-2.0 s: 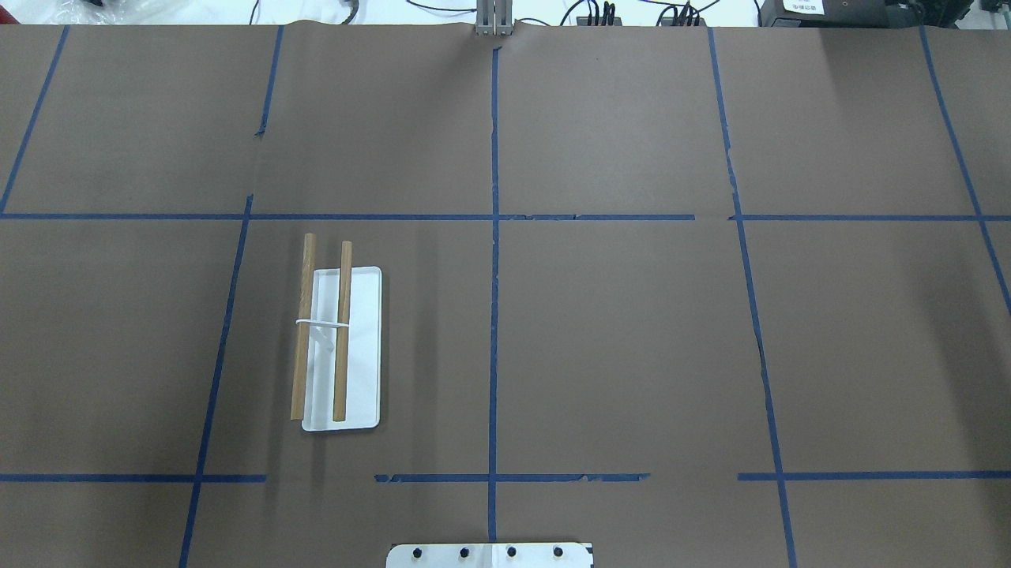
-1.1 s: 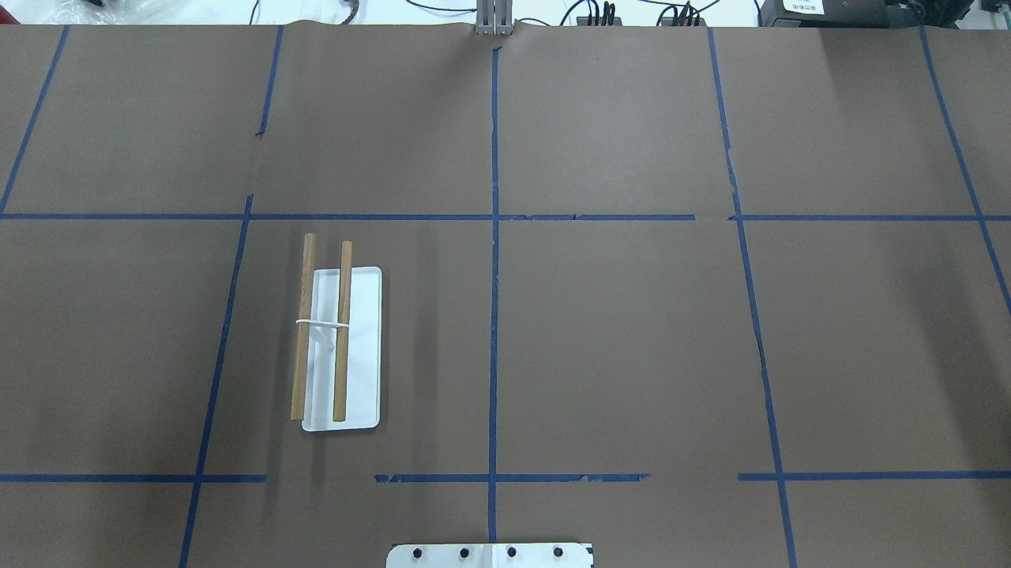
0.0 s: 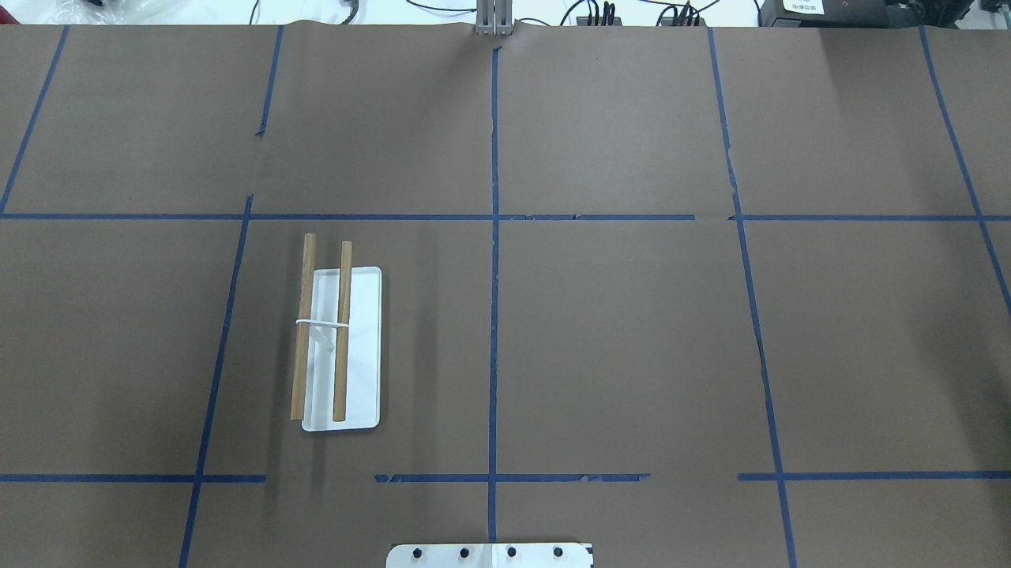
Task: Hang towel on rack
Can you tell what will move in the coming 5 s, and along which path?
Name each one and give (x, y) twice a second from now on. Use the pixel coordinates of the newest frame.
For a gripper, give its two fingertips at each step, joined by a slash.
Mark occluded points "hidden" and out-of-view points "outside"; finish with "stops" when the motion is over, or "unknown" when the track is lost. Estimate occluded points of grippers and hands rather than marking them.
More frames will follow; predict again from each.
purple towel: hidden hidden hidden hidden (1008, 323) (989, 296) (946, 211) (746, 193) (617, 213) (539, 234) (503, 253)
robot's left gripper: outside outside outside outside outside outside outside outside (70, 125)/(120, 121) (286, 157)/(326, 124) (385, 206)/(425, 170)
robot's right gripper: outside outside outside outside outside outside (979, 196)/(981, 195) (779, 169)/(780, 168) (634, 190)/(636, 189) (540, 219)/(541, 218) (506, 239)/(508, 238)

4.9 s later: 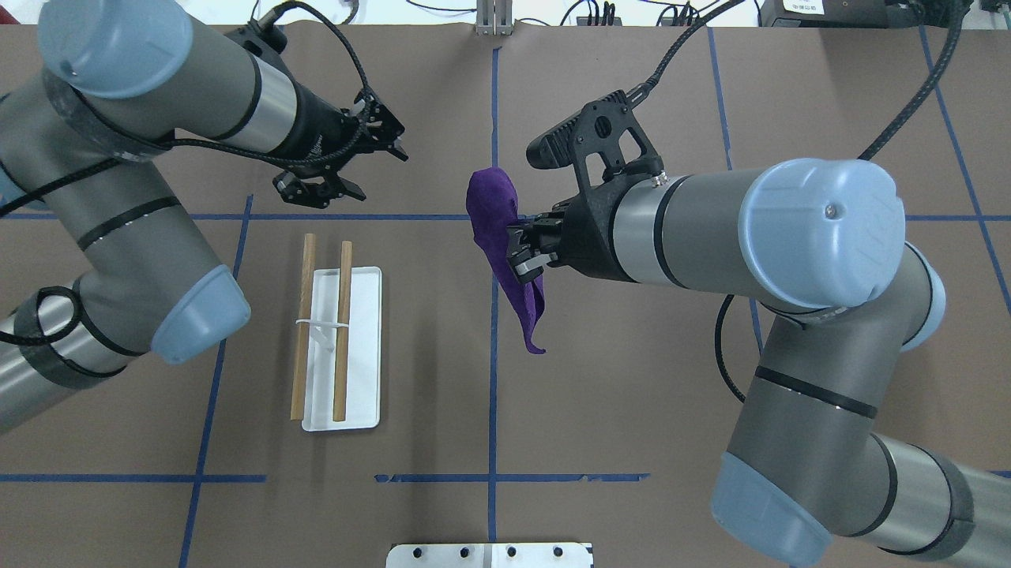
purple towel: (505, 249) (496, 262) (485, 271) (467, 271) (449, 271) (419, 280) (367, 295) (339, 299) stops
robot's left gripper: (361, 191)/(400, 155) (433, 224)/(473, 188) (454, 227)/(482, 202) (469, 217)/(471, 216) (451, 222)/(452, 221) (408, 238)/(409, 237) (331, 268)/(333, 268) (261, 277)/(262, 277) (237, 278)/(243, 281) (162, 249)/(202, 270) outside/(46, 238)
robot's right gripper: (513, 233)/(515, 232) (498, 248)/(500, 247) (497, 252)/(499, 250) (501, 254)/(502, 253) (547, 257)/(576, 229) (664, 219)/(715, 184) (812, 207)/(863, 167) (942, 211)/(997, 173) (992, 221)/outside outside outside

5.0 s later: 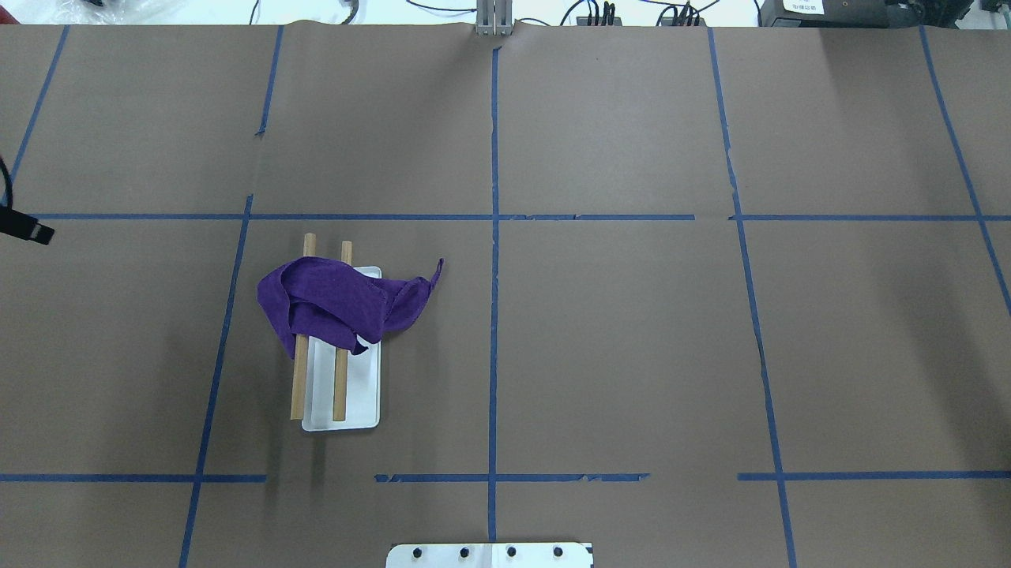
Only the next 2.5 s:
robot's left gripper: outside/(46, 238) outside outside outside outside outside

